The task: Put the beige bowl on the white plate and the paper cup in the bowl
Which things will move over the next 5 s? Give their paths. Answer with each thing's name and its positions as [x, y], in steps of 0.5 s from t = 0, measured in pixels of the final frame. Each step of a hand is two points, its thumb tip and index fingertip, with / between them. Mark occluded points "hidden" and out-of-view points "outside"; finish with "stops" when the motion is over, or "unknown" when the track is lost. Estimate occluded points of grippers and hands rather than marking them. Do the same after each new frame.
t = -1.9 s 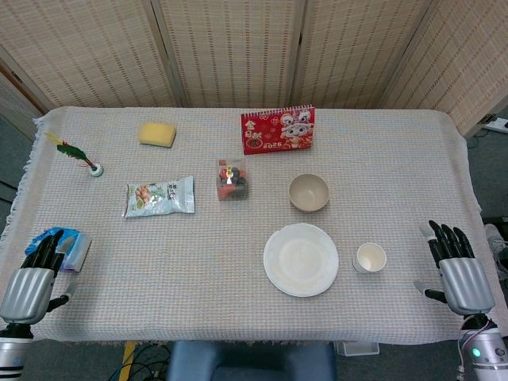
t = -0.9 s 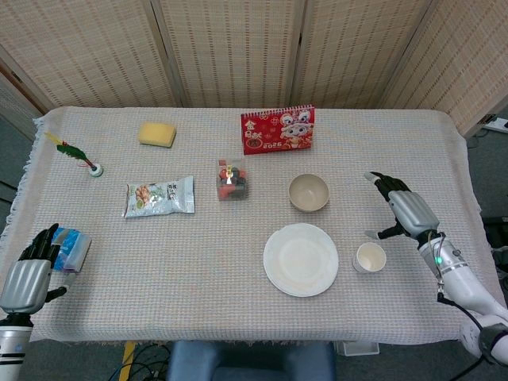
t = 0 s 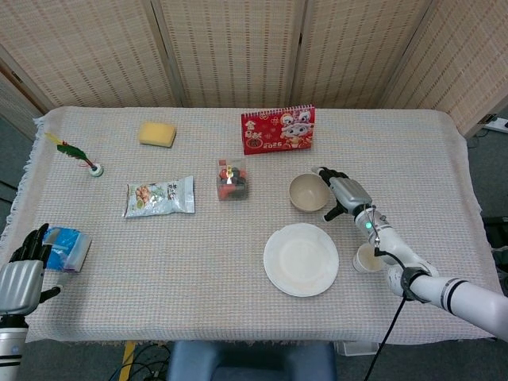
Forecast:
beige bowl: [309, 193] [309, 193] [307, 195] [300, 195] [289, 211] [300, 242] [305, 254] [311, 259] [314, 259] stops
left robot hand: [65, 275]/[58, 230] [64, 272]/[56, 229] [62, 272]/[53, 227] [62, 271]/[52, 227] [62, 273]/[54, 227] [59, 272]/[48, 227] [58, 273]/[46, 228] [53, 272]/[40, 227] [53, 272]/[40, 227] [60, 274]/[48, 228] [63, 275]/[53, 229]
right robot hand: [316, 218]/[312, 169] [308, 214]/[306, 167] [302, 213]/[302, 166] [295, 212]/[294, 166] [287, 231]/[279, 182] [300, 264]/[286, 212] [306, 275]/[289, 225] [311, 283]/[292, 232] [316, 284]/[295, 231] [346, 269]/[321, 211] [383, 283]/[359, 225]

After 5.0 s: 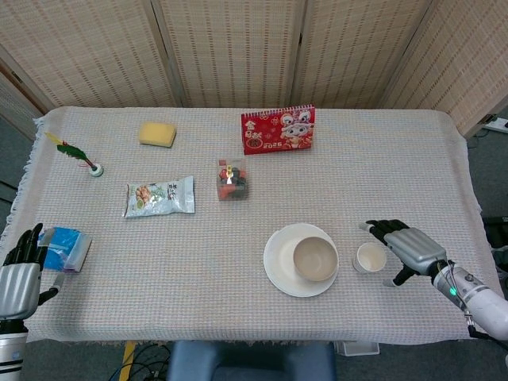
white paper cup: [369, 258] [369, 258] [369, 258] [367, 257] [359, 249] [339, 255] [324, 258] [316, 255] stops
left robot hand: [63, 275]/[53, 229] [65, 275]/[56, 229] [65, 275]/[56, 229] [63, 275]/[53, 229] [63, 275]/[53, 229] [60, 275]/[49, 229] [54, 277]/[41, 230] [51, 277]/[38, 230] [52, 276]/[39, 230] [61, 277]/[50, 232] [67, 277]/[57, 233]
right robot hand: [383, 283]/[359, 225] [386, 284]/[364, 233] [381, 281]/[362, 237] [373, 275]/[359, 239] [363, 264]/[351, 232] [344, 271]/[331, 238] [329, 273]/[316, 241] [322, 270]/[307, 238] [331, 265]/[314, 214] [374, 265]/[365, 204] [411, 276]/[411, 215]

